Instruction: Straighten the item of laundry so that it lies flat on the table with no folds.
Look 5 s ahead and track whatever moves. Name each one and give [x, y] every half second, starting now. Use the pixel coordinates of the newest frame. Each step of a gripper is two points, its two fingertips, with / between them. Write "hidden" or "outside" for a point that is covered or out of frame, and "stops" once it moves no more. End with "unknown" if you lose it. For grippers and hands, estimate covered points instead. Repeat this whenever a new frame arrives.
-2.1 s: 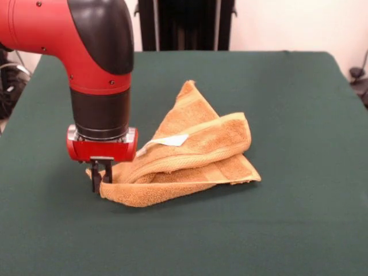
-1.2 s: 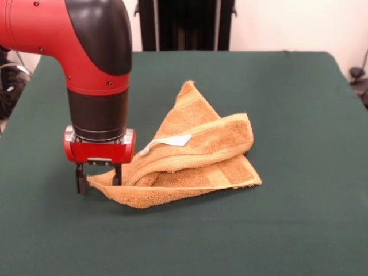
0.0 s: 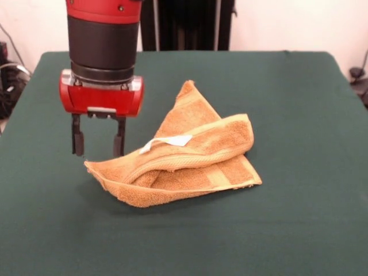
gripper: [115, 160]/[86, 159] [117, 157]/[88, 155] [160, 151]/[133, 150] [208, 129]/[183, 126] [237, 102]/[214, 95] [223, 102]/[203, 93] [219, 108]/[201, 98] [246, 106]/[229, 96] [240, 120]/[225, 109] [209, 137]/[197, 125] [222, 137]/[209, 125]

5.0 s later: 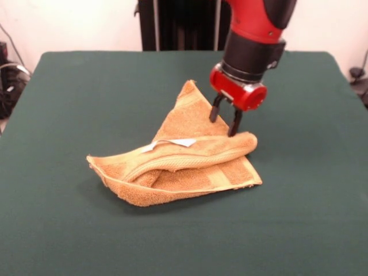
orange towel: [182, 154] [182, 154] [182, 154] [182, 154] [182, 154] [182, 154] [181, 154] [181, 154] [181, 154] [182, 150] [172, 147]
gripper: [231, 136]/[217, 125] [238, 132]/[224, 120] [242, 124]/[228, 113] [241, 128]/[226, 116] [242, 144]/[226, 132] [243, 151]/[228, 138] [243, 149]/[228, 136] [234, 143]/[234, 143] [233, 142]/[233, 142] [232, 106]/[232, 106] [189, 73]/[189, 73]

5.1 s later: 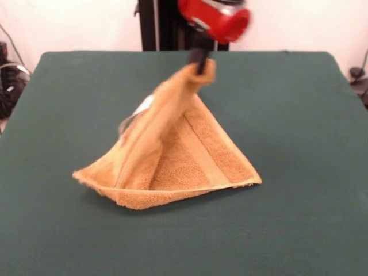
orange towel: [170, 146] [154, 142] [151, 146] [148, 147] [148, 147] [148, 147] [148, 147] [148, 147] [149, 148] [157, 149] [170, 152]
gripper: [189, 73]/[189, 73] [102, 75]/[102, 75] [91, 83]/[87, 79] [114, 88]/[100, 76] [130, 87]/[114, 75] [157, 111]/[140, 100] [164, 138]/[148, 128] [164, 140]/[148, 130] [165, 140]/[150, 129] [176, 142]/[161, 130] [209, 145]/[193, 134]

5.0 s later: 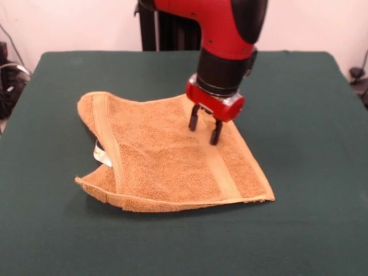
orange towel: [170, 152] [184, 152] [195, 151] [205, 153] [220, 153] [224, 154] stops
gripper: [209, 145]/[193, 134] [226, 142]/[211, 131] [236, 146]/[221, 135] [251, 148]/[236, 137] [278, 148]/[262, 137] [289, 148]/[272, 138] [277, 137]/[261, 126] [218, 90]/[202, 79] [79, 62]/[68, 50] [44, 65]/[29, 54] [54, 67]/[36, 57]

